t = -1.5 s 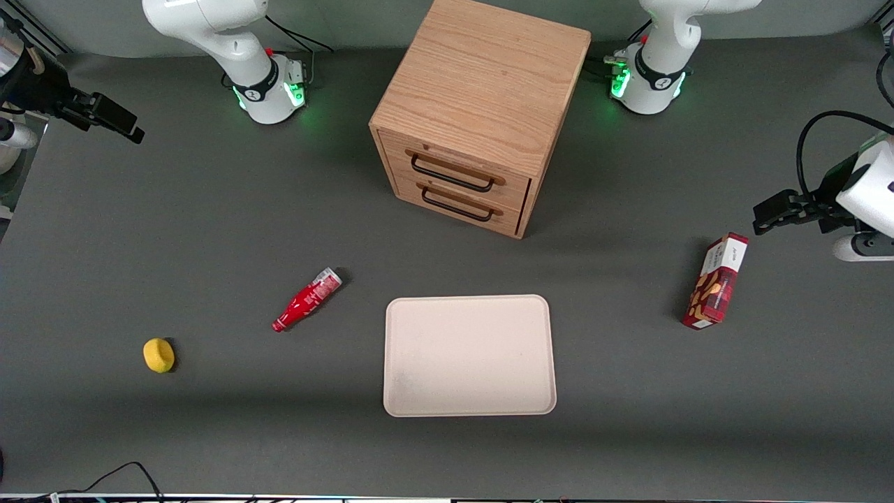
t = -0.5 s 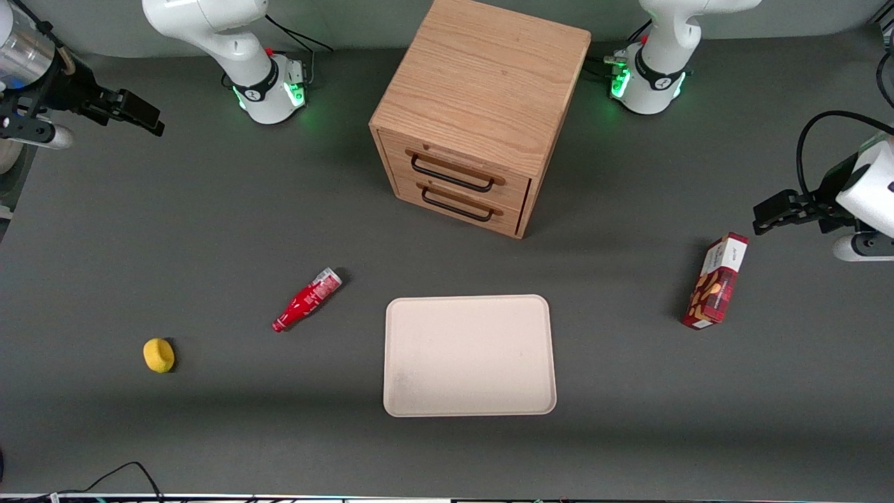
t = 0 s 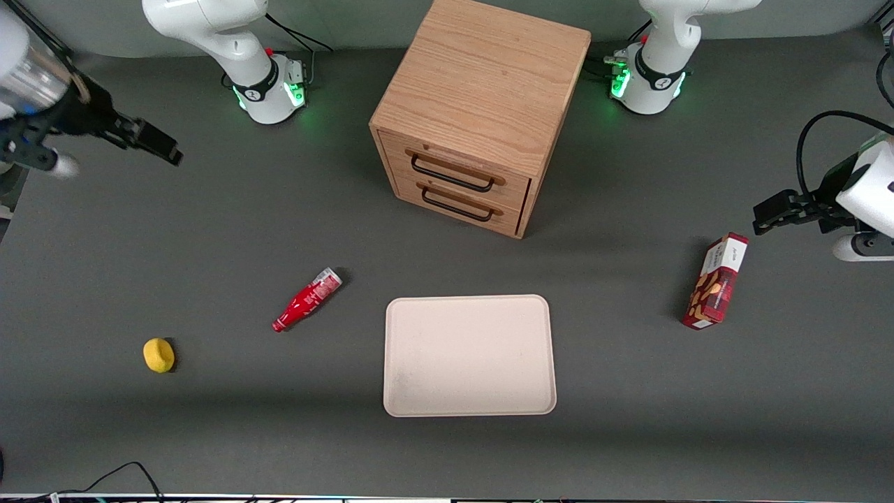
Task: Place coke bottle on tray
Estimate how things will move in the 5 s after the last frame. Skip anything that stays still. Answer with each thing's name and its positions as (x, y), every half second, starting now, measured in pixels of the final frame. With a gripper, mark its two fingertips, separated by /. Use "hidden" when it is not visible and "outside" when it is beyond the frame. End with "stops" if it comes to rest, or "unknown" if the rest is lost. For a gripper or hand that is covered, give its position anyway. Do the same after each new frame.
red coke bottle: (309, 299) (309, 299) (309, 299) (309, 299) (309, 299) (310, 299) (313, 297) (342, 300) (393, 319) (394, 331) (396, 343)
gripper: (130, 145)/(177, 160) (234, 234)/(269, 261) (284, 278)/(310, 305) (300, 285)/(323, 312) (304, 286)/(326, 311) (312, 292)/(324, 306) (312, 286)/(328, 300) (330, 292)/(353, 300) (396, 316)/(418, 319) (392, 329)/(413, 326) (391, 340)/(412, 337)

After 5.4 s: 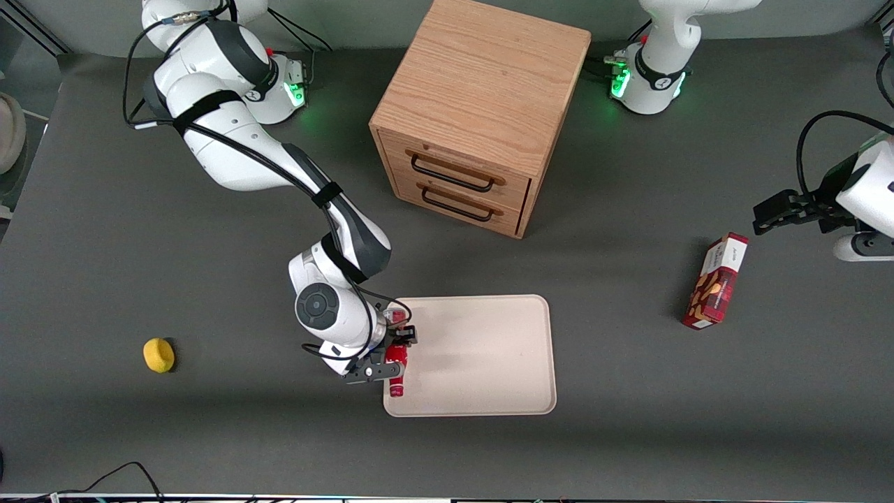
red coke bottle: (397, 352) (400, 353) (407, 352) (418, 351) stops
gripper: (389, 347)/(410, 344) (393, 349)/(413, 346) (392, 348)/(423, 343) (392, 346)/(428, 340) (391, 347)/(427, 341) (391, 351)/(427, 344) (391, 351)/(427, 345) (342, 332)/(385, 326) (164, 227)/(223, 233) (73, 98)/(126, 109) (96, 102)/(145, 111)

